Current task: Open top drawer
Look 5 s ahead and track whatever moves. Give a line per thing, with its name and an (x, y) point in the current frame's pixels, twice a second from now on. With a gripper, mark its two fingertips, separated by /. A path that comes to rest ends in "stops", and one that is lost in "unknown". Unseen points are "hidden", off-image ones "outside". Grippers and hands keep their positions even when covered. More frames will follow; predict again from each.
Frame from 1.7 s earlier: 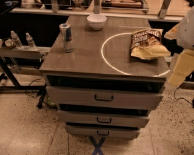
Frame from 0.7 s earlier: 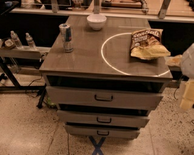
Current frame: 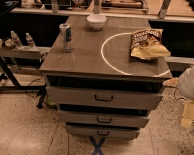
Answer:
grey wooden drawer: (104, 92) (104, 92) (104, 92) (104, 92) (104, 92) (104, 93) (104, 93) (104, 95) (104, 99) (104, 102) (104, 102)
robot gripper with yellow fingers: (163, 84)/(182, 128) (159, 87)/(178, 131) (152, 90)/(169, 134) (143, 92)/(158, 134) (135, 89)/(147, 129) (131, 90)/(140, 123) (127, 91)/(132, 117) (126, 95)/(129, 114) (131, 103)/(132, 116) (135, 108)/(136, 115) (139, 103)/(140, 108)

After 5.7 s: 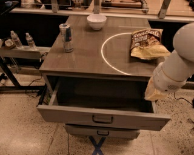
grey wooden drawer: (104, 103) (104, 103) (104, 103) (104, 103) (104, 103) (104, 104) (103, 111) (103, 116) (102, 118) stops
robot gripper with yellow fingers: (145, 96)/(146, 99) (142, 94)/(143, 96) (137, 96)/(138, 99) (133, 100)/(134, 103) (131, 105)/(132, 108) (132, 110)/(133, 113) (138, 124)/(139, 126) (142, 136)/(144, 138) (147, 129)/(148, 132) (158, 105)/(160, 109) outside

